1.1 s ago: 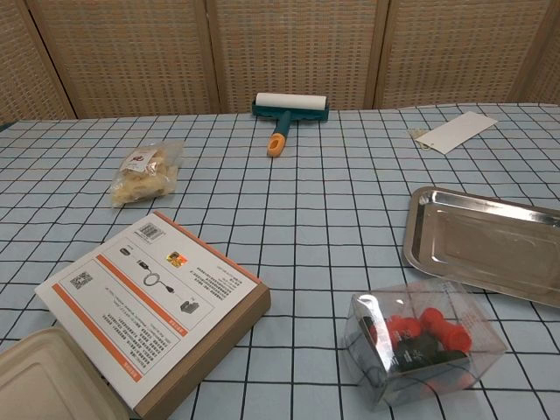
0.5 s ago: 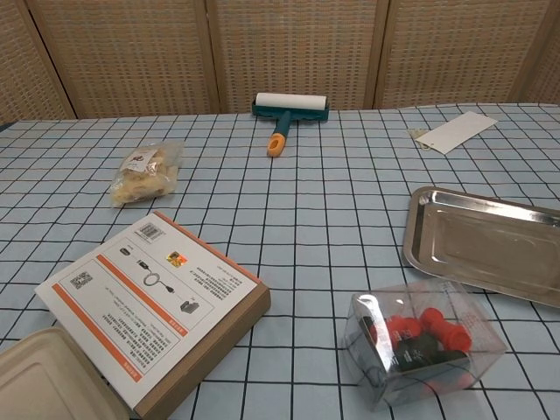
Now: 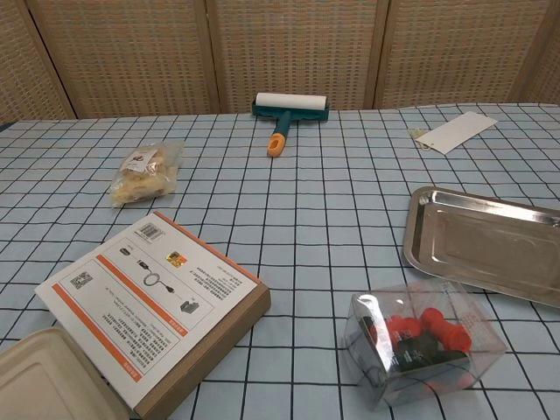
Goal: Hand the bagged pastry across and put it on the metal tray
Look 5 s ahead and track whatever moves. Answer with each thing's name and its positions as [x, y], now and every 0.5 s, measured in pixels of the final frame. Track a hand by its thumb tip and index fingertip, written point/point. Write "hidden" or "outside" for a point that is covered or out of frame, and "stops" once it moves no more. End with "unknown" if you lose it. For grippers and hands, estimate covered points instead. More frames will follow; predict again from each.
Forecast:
pastry in clear plastic bag: [146, 174] [146, 174] [146, 174] [146, 173] [151, 165] [183, 147] [285, 151] [339, 204] stops
left robot hand: outside [38, 162]/[71, 90] [90, 176]/[118, 114] [122, 194]/[148, 138] [141, 192]/[166, 139] [175, 168]/[195, 119] [273, 167]/[295, 107] [290, 175]/[324, 97] [199, 134]/[228, 45] outside outside

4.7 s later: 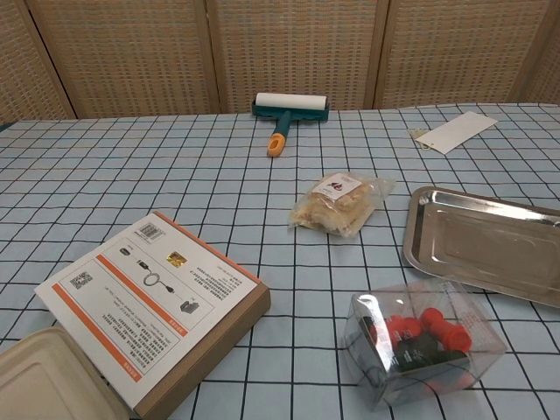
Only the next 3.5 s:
pastry in clear plastic bag: [339, 204] [339, 204] [339, 204] [338, 209] [370, 177] [440, 180] [499, 220] [502, 233]
right robot hand: outside [355, 235]/[316, 151] [356, 240]/[320, 162] [355, 234]/[327, 179] [385, 196]/[360, 149] [462, 199]/[432, 151] [528, 235]/[492, 187] [558, 197]/[545, 123]

